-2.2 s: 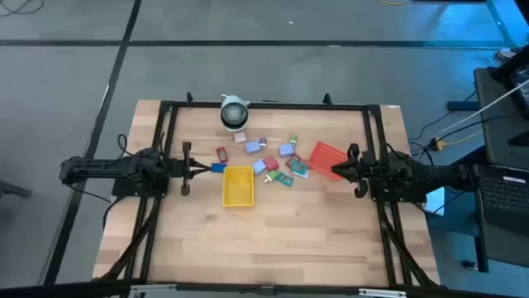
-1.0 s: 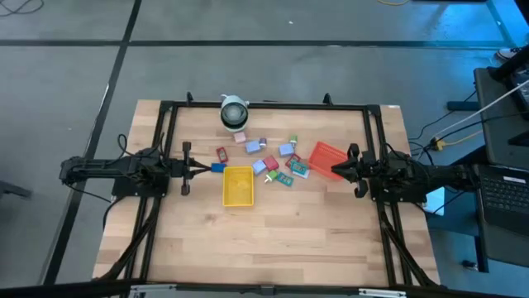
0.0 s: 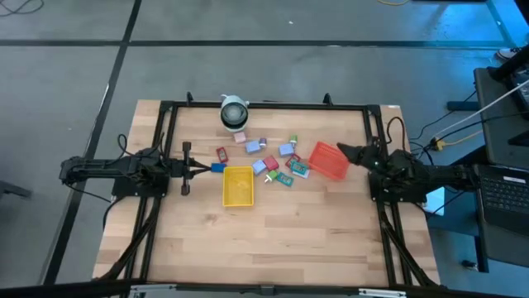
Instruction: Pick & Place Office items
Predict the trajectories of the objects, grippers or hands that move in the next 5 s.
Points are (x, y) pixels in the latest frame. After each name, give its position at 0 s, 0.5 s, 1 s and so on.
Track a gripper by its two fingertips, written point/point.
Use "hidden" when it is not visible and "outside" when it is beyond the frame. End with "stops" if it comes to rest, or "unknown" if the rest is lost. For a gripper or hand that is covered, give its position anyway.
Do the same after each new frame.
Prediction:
robot's left gripper: (212, 169)/(212, 169) (210, 171)/(209, 171) (102, 183)/(102, 183) (168, 126)/(168, 126) (155, 124)/(155, 124) (176, 108)/(176, 108) (177, 94)/(177, 95) (179, 104)/(190, 112) (191, 97)/(207, 105) (187, 95)/(204, 103) (188, 99)/(204, 107)
robot's right gripper: (338, 143)/(338, 143) (339, 141)/(339, 141) (356, 127)/(355, 126) (358, 114)/(356, 111) (363, 102)/(362, 98) (331, 118)/(330, 114) (321, 103)/(322, 100) (298, 141)/(301, 137) (292, 131)/(305, 127) (289, 128)/(303, 128) (285, 139)/(297, 141)

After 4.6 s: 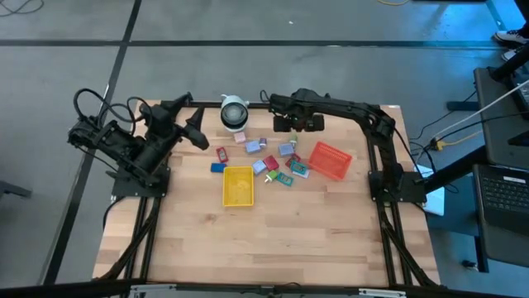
green and white stamp: (293, 140) (293, 140) (293, 139) (293, 139) (293, 140) hidden hidden hidden hidden (324, 160) (324, 160)
robot's left gripper: (187, 96)/(204, 104) (188, 100)/(204, 108) (188, 100)/(204, 109) (188, 100)/(204, 109) (188, 102)/(204, 110) (189, 102)/(205, 111) (189, 102)/(205, 111) (189, 102)/(205, 111) (191, 105)/(206, 115) (193, 113)/(208, 125) (193, 117)/(208, 130)
robot's right gripper: (292, 131)/(305, 131) (286, 138)/(298, 141) (288, 136)/(300, 138) (290, 138)/(297, 139) (293, 126)/(299, 127) (318, 146)/(326, 144) (338, 157)/(345, 158) (336, 155)/(346, 157) (292, 154)/(299, 150) (283, 158)/(284, 148) (288, 153)/(291, 138)

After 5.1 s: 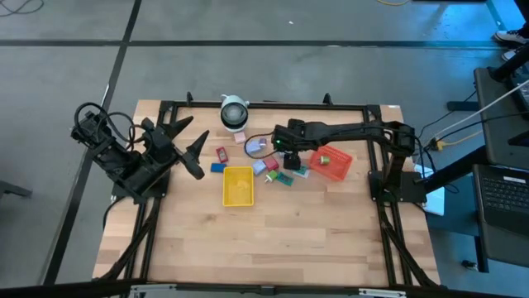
lavender box: (285, 151) hidden hidden hidden (284, 149) (283, 147) hidden hidden hidden (336, 164) (336, 164)
robot's right gripper: (287, 154)/(289, 138) (283, 159)/(282, 145) (283, 157)/(282, 142) (283, 154)/(282, 140) (281, 156)/(282, 144) (274, 146)/(281, 138) (287, 133)/(296, 126) (307, 154)/(315, 146) (326, 157)/(336, 152) (332, 164)/(342, 159) (332, 163)/(342, 159)

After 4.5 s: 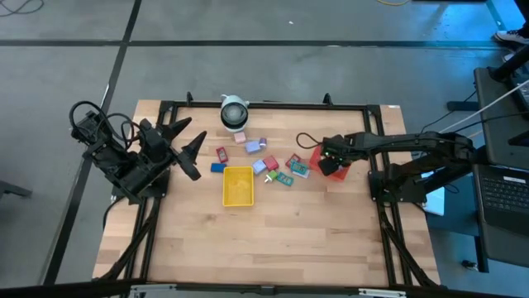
robot's right gripper: (332, 164)/(342, 159) (332, 163)/(342, 159) (332, 163)/(344, 158) (311, 150)/(324, 145) (274, 160)/(278, 145) (271, 165)/(279, 153) (271, 169)/(281, 159) (268, 171)/(278, 162) (265, 166)/(276, 158) (268, 168)/(278, 159) (271, 164)/(279, 158)

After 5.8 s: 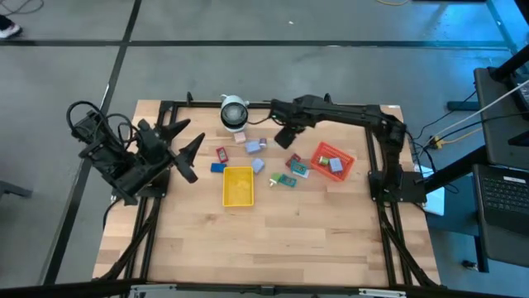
robot's left gripper: (190, 121)/(204, 134) (190, 121)/(204, 134) (190, 121)/(204, 134) (191, 119)/(204, 131) (191, 119)/(204, 131) (191, 115)/(205, 127) (177, 101)/(191, 114) (186, 113)/(201, 127) stops
robot's right gripper: (291, 133)/(298, 124) (319, 155)/(329, 150) (322, 158)/(332, 154) (322, 154)/(332, 150) (323, 152)/(337, 146) (288, 155)/(298, 147) (277, 177)/(281, 162) (279, 177)/(273, 161) (277, 184)/(268, 171) (279, 185)/(271, 174) (275, 182)/(271, 176)

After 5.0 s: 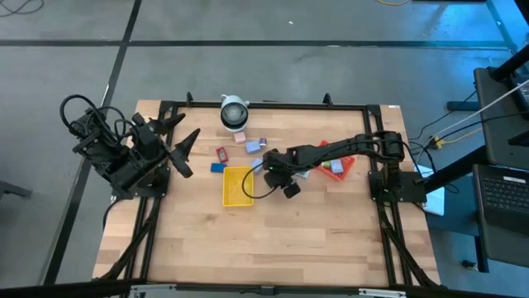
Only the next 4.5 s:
robot's left gripper: (186, 115)/(199, 128) (186, 113)/(200, 127) (186, 114)/(200, 128) (186, 111)/(201, 125) (187, 112)/(201, 125) (187, 113)/(202, 126) (192, 121)/(204, 130) (191, 117)/(203, 133) (232, 91)/(243, 109) (224, 118)/(226, 132)
robot's right gripper: (275, 182)/(271, 176) (283, 145)/(285, 139) (319, 158)/(322, 153) (338, 164)/(343, 159) (341, 161)/(349, 157) (301, 148)/(307, 144) (285, 118)/(286, 111) (281, 132)/(281, 121) (281, 151)/(280, 140) (282, 164)/(281, 154)

